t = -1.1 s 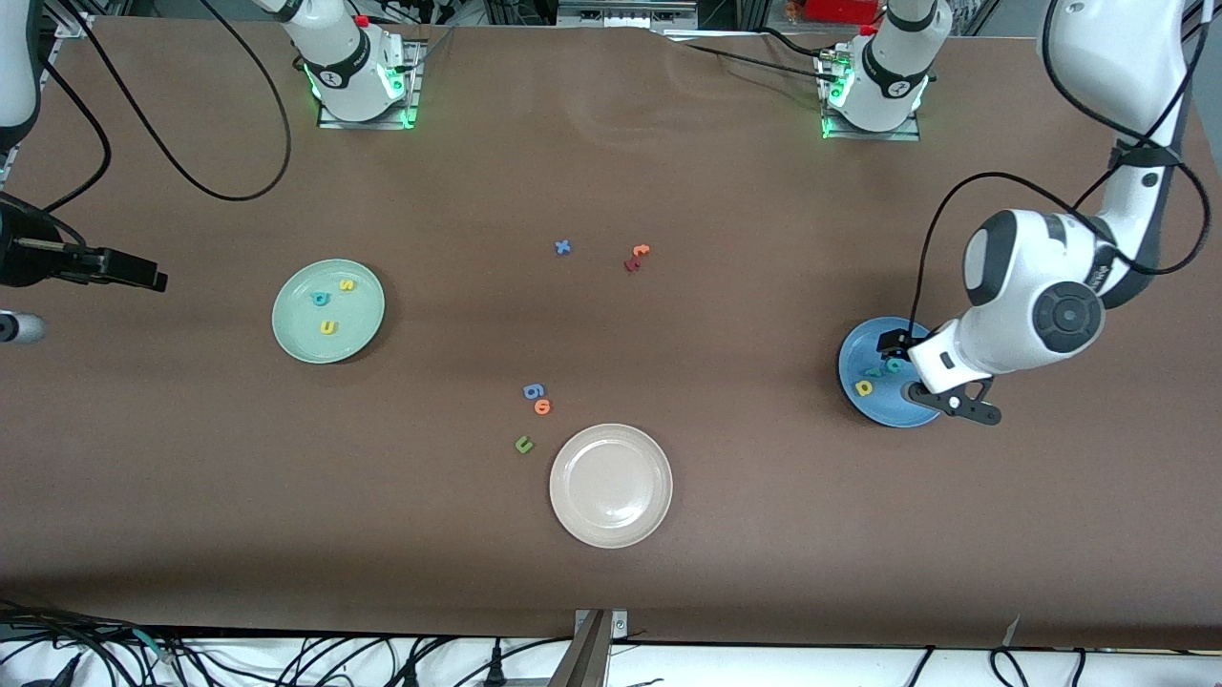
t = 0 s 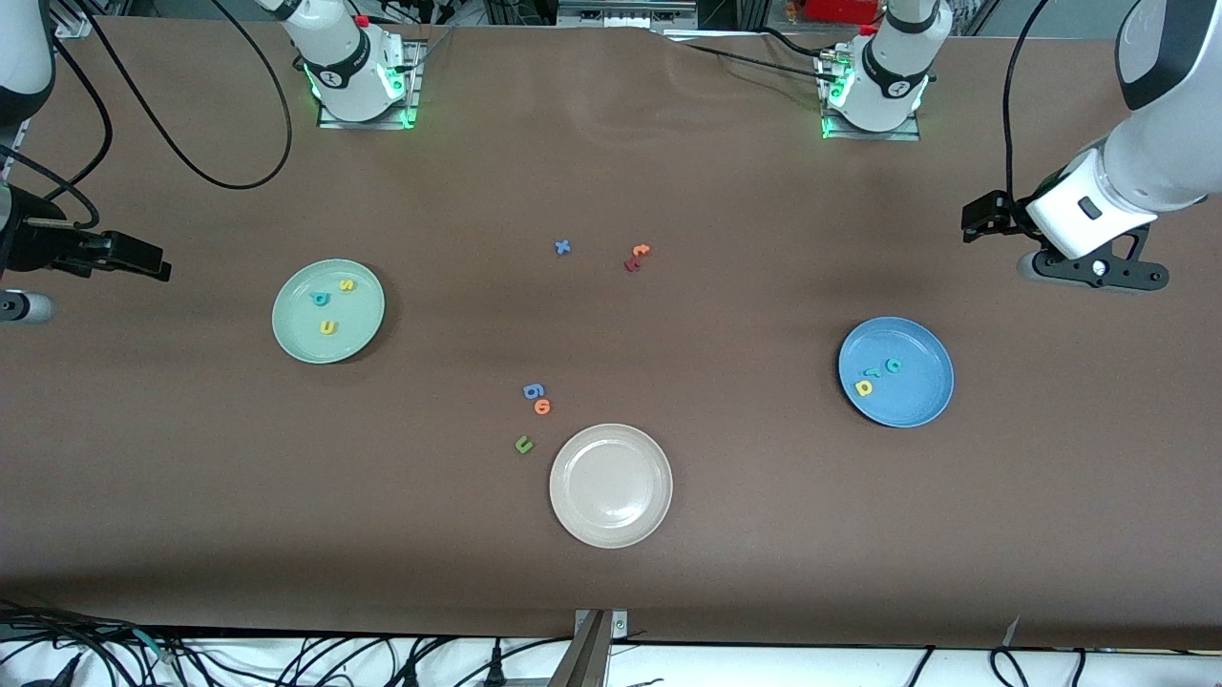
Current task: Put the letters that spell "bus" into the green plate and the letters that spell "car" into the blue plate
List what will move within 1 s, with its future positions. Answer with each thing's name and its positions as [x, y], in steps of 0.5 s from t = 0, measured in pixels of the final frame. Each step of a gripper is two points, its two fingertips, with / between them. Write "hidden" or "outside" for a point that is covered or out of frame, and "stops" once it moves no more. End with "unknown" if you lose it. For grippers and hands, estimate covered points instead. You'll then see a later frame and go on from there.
robot's left gripper: [968, 235]/[1039, 245] [976, 232]/[1048, 241] [1000, 243]/[1076, 251]

